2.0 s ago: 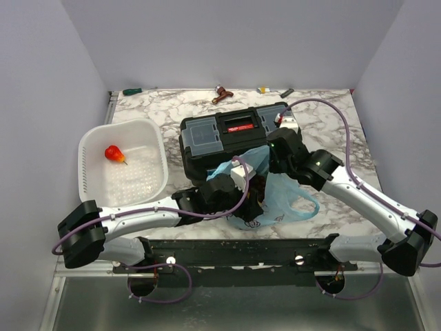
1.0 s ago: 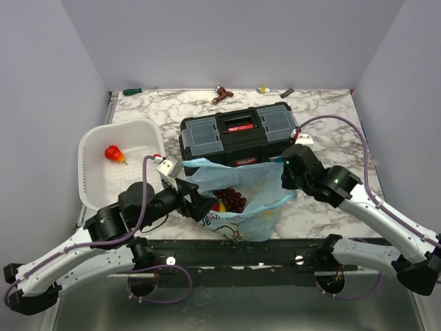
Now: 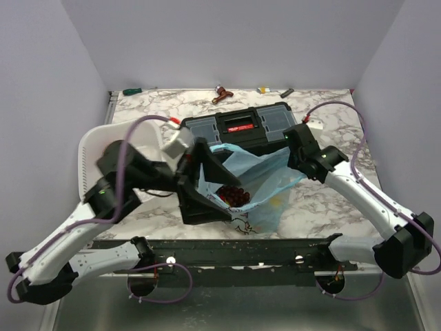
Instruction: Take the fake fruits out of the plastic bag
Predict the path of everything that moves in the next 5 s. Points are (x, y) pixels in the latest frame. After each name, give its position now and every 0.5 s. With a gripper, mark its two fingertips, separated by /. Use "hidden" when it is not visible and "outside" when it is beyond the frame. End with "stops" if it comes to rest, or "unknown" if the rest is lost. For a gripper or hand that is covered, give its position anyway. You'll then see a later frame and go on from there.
light blue plastic bag: (248, 188) (265, 193) (266, 194) (266, 194) (263, 191) (257, 180) (251, 183) (254, 193) (254, 190) (248, 189) (244, 189)
black toolbox: (240, 140) (240, 139) (242, 137) (246, 129) (251, 122) (247, 124) stops
red tomato: (222, 199) (234, 199) (234, 200) (234, 199) (234, 198) (236, 201) (238, 211) (238, 211) (234, 214) (230, 202) (230, 206)
yellow banana: hidden (250, 206) (251, 207) (251, 206) (251, 206) (249, 205) (252, 202) (245, 202) hidden (240, 195) (242, 194)
dark red grape bunch: (234, 196) (257, 193) (259, 195) (258, 194) (256, 193) (250, 190) hidden hidden hidden (249, 185) (248, 183)
robot's left gripper: (241, 183)/(234, 214) (199, 177)/(220, 186) (200, 182)/(221, 183) (204, 155)/(225, 153) (201, 131)/(223, 133) (216, 172)/(220, 192) (249, 188)/(253, 205) (282, 191)/(292, 213) (240, 188)/(258, 203) (207, 185)/(227, 193) (232, 192)/(245, 205)
robot's right gripper: (296, 160)/(296, 160) (315, 161)/(315, 161) (313, 164)/(313, 164) (309, 165)/(309, 165) (293, 162)/(293, 162) (262, 139)/(262, 139) (249, 135)/(253, 135) (263, 165)/(286, 163) (283, 173)/(283, 173) (287, 194)/(287, 194) (268, 184)/(288, 189)

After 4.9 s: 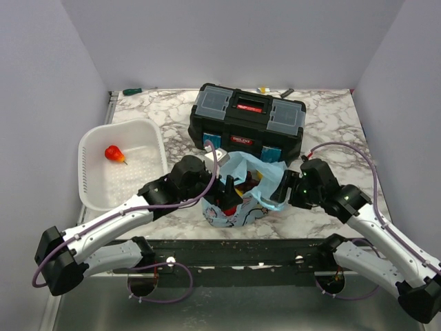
light blue plastic bag: (244, 189) (245, 190) (248, 197) (247, 200) (246, 200) (243, 200) stops
red tomato: (229, 206) (232, 206) (236, 204) (236, 208) (237, 209) (237, 194) (183, 167) (135, 165) (139, 177) (139, 182) (140, 187)
yellow banana: (241, 194) (246, 196) (248, 199) (248, 199) (250, 199) (248, 198) stops
dark red grape bunch: (248, 183) (247, 182) (251, 189) stops
robot's left gripper: (228, 189)/(243, 201) (230, 192)/(245, 203) (225, 203)/(241, 211) (232, 196)/(247, 204) (239, 199)/(253, 208) (238, 187)/(251, 197) (194, 158)/(209, 168) (125, 163)/(147, 161) (134, 172)/(152, 170) (125, 175)/(139, 164) (131, 192)/(140, 178)
robot's right gripper: (272, 197)/(288, 201) (262, 176)/(283, 183) (277, 216)/(277, 216) (272, 220)/(272, 220) (270, 220)/(270, 220) (270, 220)/(270, 220) (270, 220)/(270, 220) (270, 219)/(270, 219) (272, 218)/(272, 218) stops

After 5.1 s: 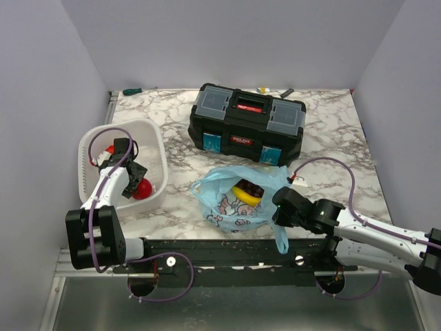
light blue plastic bag: (241, 199) (241, 199) (240, 199) (241, 198) (243, 198) (245, 197) (246, 194) (248, 191) stops
yellow banana: (245, 197) (245, 197) (245, 196) (245, 196) hidden (247, 199) (249, 195) (252, 192) (253, 191) (253, 188) (239, 191)
robot's left gripper: (132, 191)/(141, 178) (130, 186)/(143, 166) (180, 163)/(197, 167) (235, 203)/(250, 213) (239, 202)/(260, 195) (237, 199)/(251, 188) (243, 191)/(257, 179) (243, 186)/(251, 180) (245, 185)/(249, 183) (248, 182)/(252, 181) (224, 178)/(229, 178)

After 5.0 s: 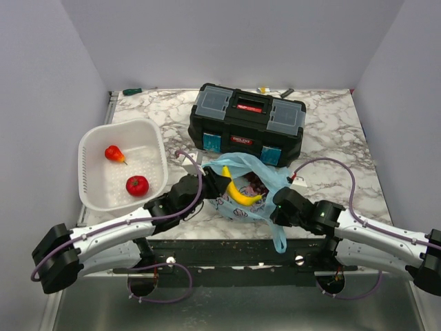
yellow banana: (239, 191) (194, 168) (127, 151) hidden (129, 158) (136, 164) (139, 163) (139, 167) hidden (139, 167) (139, 167)
robot's left gripper: (225, 178)/(229, 178) (181, 159)/(187, 159) (112, 148)/(119, 146) (103, 157)/(107, 152) (113, 167)/(114, 162) (123, 171)/(122, 165) (127, 172)/(124, 159) (122, 159)/(122, 140) (187, 153)/(197, 149) (231, 198)/(240, 196) (238, 195)/(248, 183)

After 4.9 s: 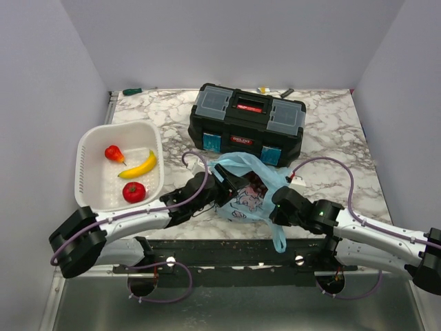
robot's left gripper: (238, 191)/(248, 182) (245, 195)/(252, 183) (249, 187)/(257, 176) (255, 180)/(262, 173) (260, 172)/(262, 171) (253, 181)/(261, 173) (257, 178)/(265, 170) (256, 172)/(256, 172) (248, 173)/(248, 173) (250, 181)/(250, 181) (249, 189)/(249, 189)

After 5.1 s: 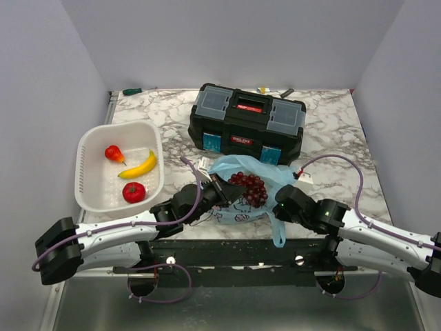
light blue plastic bag: (249, 191) (251, 192) (249, 192) (249, 192) (249, 193) (246, 190) (238, 185) (235, 190) (233, 204) stops
dark red grape bunch: (249, 189) (236, 179) (164, 144) (138, 151) (133, 155) (131, 157) hidden hidden (127, 159) stops
robot's left gripper: (245, 187)/(245, 187) (234, 178)/(234, 178) (162, 143)/(162, 143) (129, 142)/(129, 141) (128, 147)/(128, 146) (128, 154)/(133, 139) (143, 146)/(150, 129) (185, 162)/(194, 159) (220, 204)/(231, 209) (227, 208)/(239, 207) (235, 203)/(243, 193)
robot's right gripper: (274, 209)/(274, 209) (276, 210)/(276, 210) (276, 209)/(276, 209) (277, 210)/(277, 210) (277, 211)/(277, 211) (277, 211)/(277, 211) (272, 210)/(272, 210) (236, 210)/(236, 210) (258, 224)/(258, 224) (257, 222)/(257, 222) (259, 219)/(259, 219)

